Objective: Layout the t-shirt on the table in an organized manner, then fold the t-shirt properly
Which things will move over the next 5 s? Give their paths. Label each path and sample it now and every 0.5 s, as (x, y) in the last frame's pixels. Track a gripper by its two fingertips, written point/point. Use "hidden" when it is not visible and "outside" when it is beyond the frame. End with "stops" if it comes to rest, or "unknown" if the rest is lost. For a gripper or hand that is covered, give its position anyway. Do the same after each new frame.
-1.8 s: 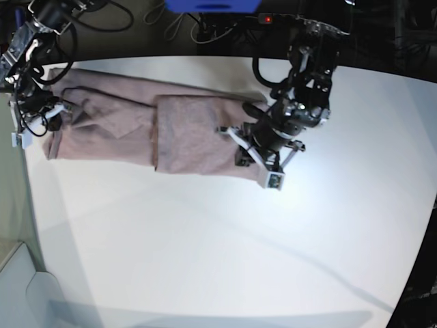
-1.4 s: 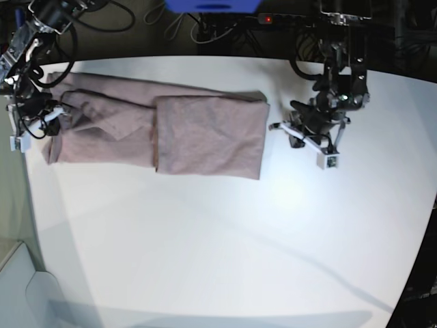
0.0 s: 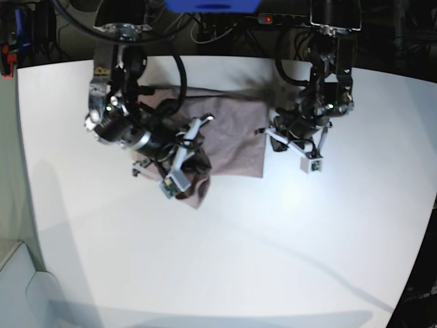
mauve t-shirt: (203, 140) (214, 137) (215, 137) (216, 136) (216, 133) (216, 131) (216, 131) (216, 131) (223, 131) (228, 131) (228, 131)
robot's left gripper: (274, 145)/(274, 145) (274, 145)/(274, 145) (274, 145)/(274, 145) (274, 144)/(274, 144) (287, 136)/(287, 136) (326, 130)/(326, 130) (321, 129)/(321, 129) (310, 140)/(306, 141) (312, 137)/(308, 138) (314, 135)/(303, 137) (307, 139)/(292, 144)
robot's right gripper: (206, 168)/(204, 169) (249, 151)/(247, 153) (254, 150)/(253, 151) (272, 152)/(254, 169) (201, 146)/(184, 158) (242, 119)/(235, 127) (229, 142)/(220, 151) (167, 151)/(146, 164) (184, 138)/(169, 146) (171, 152)/(155, 161) (169, 148)/(153, 156)

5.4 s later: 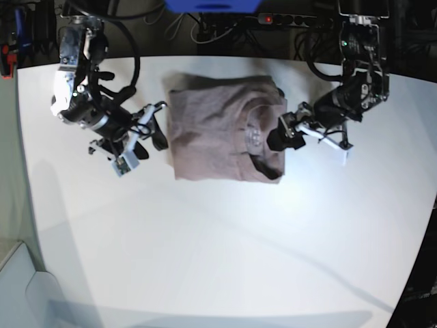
mauve t-shirt: (228, 131) (215, 132) (202, 134) (188, 135) (179, 138) (172, 141) (175, 145) (180, 149) stops
robot's left gripper: (300, 135)/(273, 146) (267, 144)/(252, 148) (240, 150)/(235, 149) (201, 173)/(199, 167) (163, 165)/(164, 160) (164, 173)/(166, 157) (176, 201)/(177, 179) (163, 226)/(164, 203) (294, 255)/(280, 234) (373, 169)/(355, 156) (376, 144)/(358, 130)
robot's right gripper: (166, 147)/(150, 156) (160, 148)/(144, 157) (109, 156)/(92, 160) (39, 129)/(24, 127) (24, 105)/(9, 102) (26, 107)/(11, 104) (27, 107)/(12, 104) (31, 106)/(15, 104) (101, 142)/(100, 142) (189, 122)/(188, 122) (202, 116)/(201, 116)

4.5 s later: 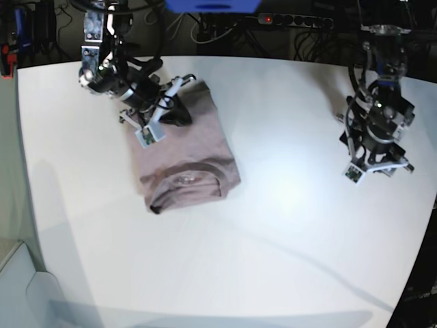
robot's left gripper: (373, 169)/(355, 156) (376, 144)/(358, 130) (363, 140)/(344, 127) (354, 126)/(335, 113) (346, 101)/(327, 88) (338, 77)/(318, 65) (337, 73)/(317, 60) (336, 70)/(317, 58) (316, 41)/(314, 40) outside outside
robot's right gripper: (189, 122)/(188, 122) (202, 116)/(201, 116) (150, 129)/(149, 129) (122, 140)/(121, 141) (126, 115)/(125, 115) (134, 103)/(133, 103) (113, 124)/(112, 125) (148, 117)/(147, 118) (79, 87)/(79, 87) (63, 15)/(63, 15) outside

